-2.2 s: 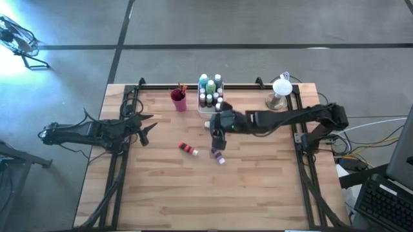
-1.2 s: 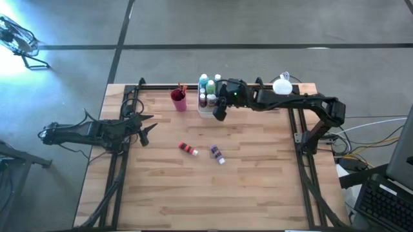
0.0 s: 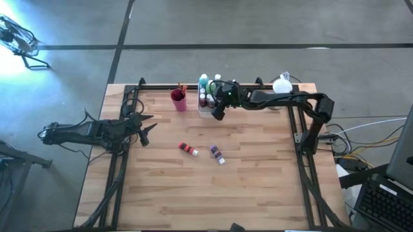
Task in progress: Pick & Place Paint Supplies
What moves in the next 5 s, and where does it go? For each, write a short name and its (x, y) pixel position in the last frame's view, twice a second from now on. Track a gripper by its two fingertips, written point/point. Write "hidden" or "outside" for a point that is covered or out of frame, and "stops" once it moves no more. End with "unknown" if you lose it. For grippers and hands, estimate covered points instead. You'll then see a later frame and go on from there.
robot's right gripper: (211, 102)/(212, 99) (210, 105)/(212, 102) (210, 105)/(213, 101) (211, 105)/(214, 101) (208, 106)/(210, 99) (207, 114)/(207, 108) (218, 138)/(220, 133) (210, 147)/(216, 140) (211, 148)/(218, 141) (213, 150)/(219, 144) (222, 141)/(221, 130)

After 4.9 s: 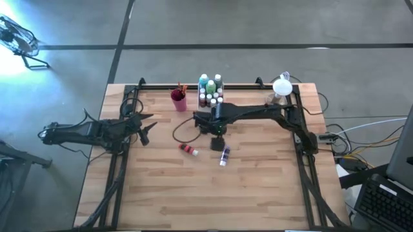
purple paint bottle: (225, 156) (221, 155) hidden hidden hidden hidden (213, 155) (209, 142) (209, 134) stops
robot's left gripper: (155, 116)/(158, 123) (157, 116)/(161, 123) (157, 116)/(161, 123) (157, 116)/(161, 123) (157, 117)/(161, 123) (158, 118)/(162, 124) (162, 117)/(165, 124) (179, 123)/(179, 133) (193, 123)/(193, 133) (201, 126)/(200, 136) (201, 127)/(200, 136)
robot's right gripper: (216, 141)/(217, 131) (230, 139)/(222, 131) (227, 146)/(218, 140) (230, 151)/(220, 146) (227, 154)/(219, 150) (221, 157)/(219, 155) (217, 159)/(216, 155) (207, 140)/(207, 137) (211, 136)/(211, 132) stops

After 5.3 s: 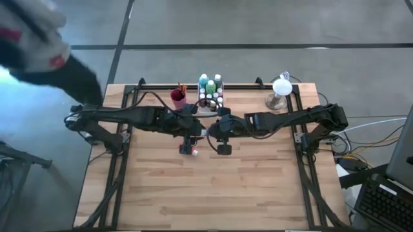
purple paint bottle: (209, 133) (209, 132) (209, 131) (208, 131) (207, 126) (211, 114) (214, 106) hidden hidden hidden hidden
robot's left gripper: (204, 128)/(203, 137) (204, 125)/(204, 134) (204, 125)/(204, 133) (204, 126)/(204, 132) (204, 124)/(204, 130) (205, 109)/(206, 115) (211, 100)/(212, 106) (207, 97)/(209, 101) (205, 100)/(207, 104) (208, 103)/(209, 107) (210, 105)/(211, 109)
robot's right gripper: (210, 134)/(210, 130) (210, 133)/(210, 130) (209, 133)/(209, 129) (209, 133)/(209, 129) (228, 137)/(231, 126) (245, 135)/(249, 125) (254, 132)/(259, 124) stops

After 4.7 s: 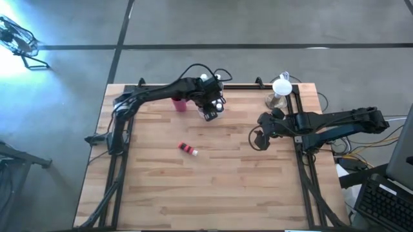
robot's left gripper: (209, 104)/(210, 108) (210, 106)/(212, 110) (211, 105)/(213, 110) (210, 102)/(214, 111) (208, 104)/(210, 113) (203, 122)/(201, 133) (189, 138)/(185, 148) (182, 138)/(178, 147) (185, 140)/(181, 148) stops

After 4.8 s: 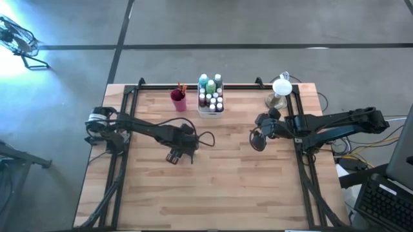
red paint bottle: hidden (190, 148) (205, 148) (218, 140) (223, 133) (223, 130) (223, 128) (223, 129) (225, 130) (230, 130) (235, 130)
robot's left gripper: (186, 143)/(182, 150) (187, 145)/(185, 149) (199, 147)/(198, 151) (216, 140)/(216, 144) (223, 132)/(223, 137) (226, 125)/(226, 130) (226, 126)/(226, 132) (226, 127)/(226, 133) (226, 128)/(226, 133) (224, 127)/(224, 136) (210, 120)/(211, 129)
robot's right gripper: (250, 131)/(255, 123) (248, 130)/(252, 122) (245, 131)/(249, 122) (240, 139)/(242, 130) (236, 138)/(237, 127) (231, 136)/(232, 125) (223, 137)/(224, 125) (218, 135)/(220, 124) (219, 131)/(220, 126) (222, 129)/(223, 124) (231, 131)/(232, 126)

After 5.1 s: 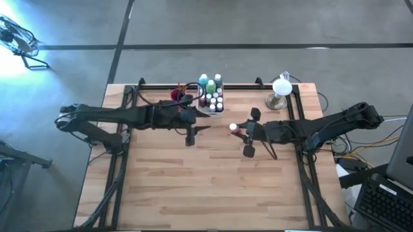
red paint bottle: (236, 130) (236, 131) (236, 131) (236, 132) (234, 134) (229, 135) (224, 136) (223, 136) (223, 135) hidden hidden
robot's left gripper: (210, 117)/(210, 126) (219, 116)/(219, 125) (225, 119)/(225, 128) (229, 123)/(228, 132) (231, 125)/(229, 135) (229, 127)/(227, 137) (222, 130)/(220, 139) (221, 130)/(219, 139) (222, 131)/(220, 137) (221, 130)/(220, 135) (213, 118)/(212, 123)
robot's right gripper: (231, 132)/(232, 127) (232, 133)/(233, 128) (233, 134)/(233, 129) (232, 134)/(233, 130) (230, 136)/(231, 131) (225, 137)/(225, 132) (220, 139)/(221, 134) (220, 139)/(221, 134) (220, 139)/(221, 134) (223, 140)/(224, 132) (232, 138)/(235, 126)

